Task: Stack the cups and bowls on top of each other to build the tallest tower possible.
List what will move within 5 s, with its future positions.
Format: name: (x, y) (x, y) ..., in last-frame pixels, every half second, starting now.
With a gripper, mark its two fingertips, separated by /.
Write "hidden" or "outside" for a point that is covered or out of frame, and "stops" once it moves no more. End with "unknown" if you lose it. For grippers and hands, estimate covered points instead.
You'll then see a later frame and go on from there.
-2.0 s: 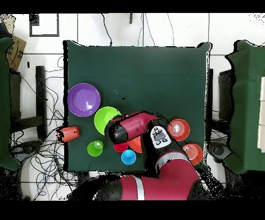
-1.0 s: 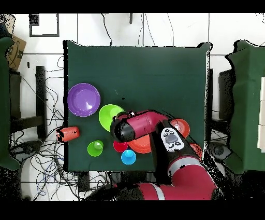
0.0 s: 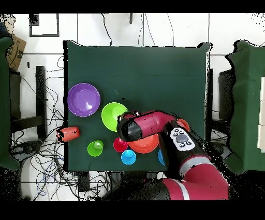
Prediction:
lime green bowl: (116, 117) (117, 116) (116, 116) (116, 116) (117, 114) (118, 113) (118, 112) (118, 112) (118, 112) (118, 112) (120, 111)
gripper: (129, 113)/(129, 113) (129, 112)/(129, 112) (129, 112)/(129, 112) (129, 110)/(129, 110) (129, 108)/(129, 108) (129, 108)/(129, 108) (129, 106)/(129, 106) (129, 106)/(129, 106) (129, 106)/(129, 106) (129, 106)/(129, 106) (132, 105)/(132, 105)

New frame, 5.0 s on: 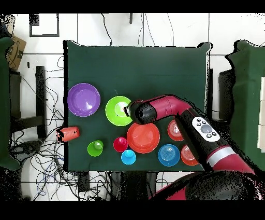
lime green bowl: (120, 111) (124, 107) (125, 106) (127, 104) (132, 102) (135, 100) (137, 99) stops
gripper: (131, 105)/(131, 105) (135, 102)/(135, 102) (135, 101)/(135, 101) (136, 99)/(137, 99) (141, 97)/(141, 96) (145, 95)/(145, 95) (144, 96)/(150, 91) (147, 94)/(153, 89) (148, 93)/(154, 89) (150, 94)/(155, 89) (151, 99)/(157, 93)

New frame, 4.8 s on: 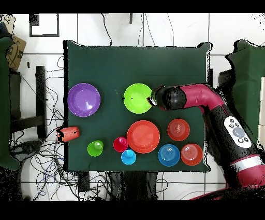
gripper: (151, 96)/(156, 91) (150, 104)/(156, 98) (148, 112)/(153, 105) (147, 115)/(152, 108) (148, 118)/(153, 111) (151, 117)/(156, 111) (150, 113)/(155, 107) (148, 114)/(153, 108) (150, 115)/(155, 109) (152, 116)/(157, 110) (155, 114)/(160, 109)

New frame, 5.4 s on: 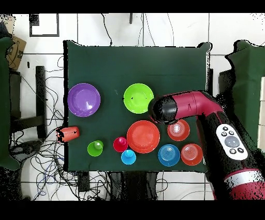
gripper: (159, 115)/(165, 110) (159, 116)/(165, 110) (158, 116)/(164, 110) (158, 118)/(164, 113) (156, 122)/(162, 116) (159, 123)/(164, 117) (162, 122)/(168, 116) (156, 121)/(162, 115) (154, 122)/(159, 116) (153, 126)/(159, 120) (152, 127)/(158, 122)

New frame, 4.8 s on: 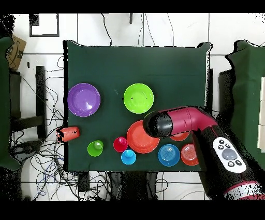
gripper: (153, 127)/(158, 121) (149, 130)/(155, 124) (148, 130)/(153, 124) (147, 129)/(153, 123) (147, 127)/(152, 121) (146, 126)/(151, 120) (146, 123)/(152, 118) (146, 122)/(151, 116) (144, 124)/(149, 118) stops

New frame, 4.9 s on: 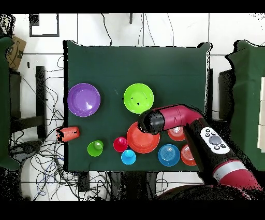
gripper: (143, 125)/(148, 119) (144, 125)/(149, 119) (145, 125)/(150, 120) (146, 128)/(150, 122) (144, 129)/(148, 123) (143, 127)/(148, 121) (142, 125)/(146, 119) (143, 125)/(147, 119) (145, 124)/(147, 122) (146, 124)/(147, 122) (149, 125)/(150, 124)

